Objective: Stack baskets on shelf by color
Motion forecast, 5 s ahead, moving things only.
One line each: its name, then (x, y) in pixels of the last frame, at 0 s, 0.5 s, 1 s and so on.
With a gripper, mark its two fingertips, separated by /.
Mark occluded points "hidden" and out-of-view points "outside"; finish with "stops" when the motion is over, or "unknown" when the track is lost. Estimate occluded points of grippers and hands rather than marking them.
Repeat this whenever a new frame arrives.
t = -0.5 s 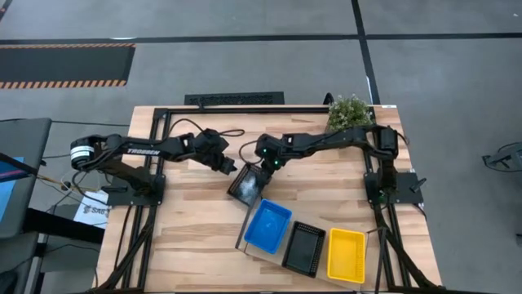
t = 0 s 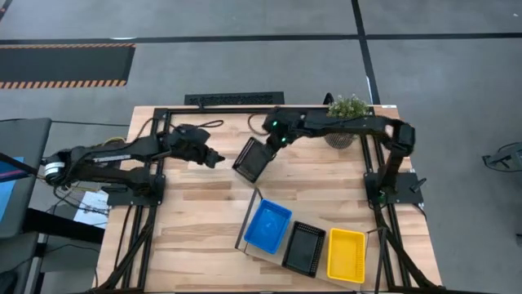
black plastic basket: (254, 160) (276, 192) (298, 225) (310, 246) (306, 251) (304, 250) stops
robot's left gripper: (224, 159)/(225, 159) (213, 152)/(213, 152) (211, 156)/(211, 156) (211, 156)/(211, 156) (210, 158)/(210, 158) (209, 157)/(210, 157) (209, 155)/(209, 155) (211, 144)/(211, 144) (172, 117)/(172, 117) (184, 146)/(184, 146) (197, 164)/(197, 164)
robot's right gripper: (264, 147)/(264, 147) (286, 140)/(286, 140) (322, 196)/(322, 196) (315, 225)/(315, 225) (316, 233)/(316, 233) (314, 230)/(314, 230) (316, 230)/(317, 224) (303, 215)/(303, 209) (333, 179)/(326, 168) (346, 167)/(341, 157) (335, 179)/(331, 170)

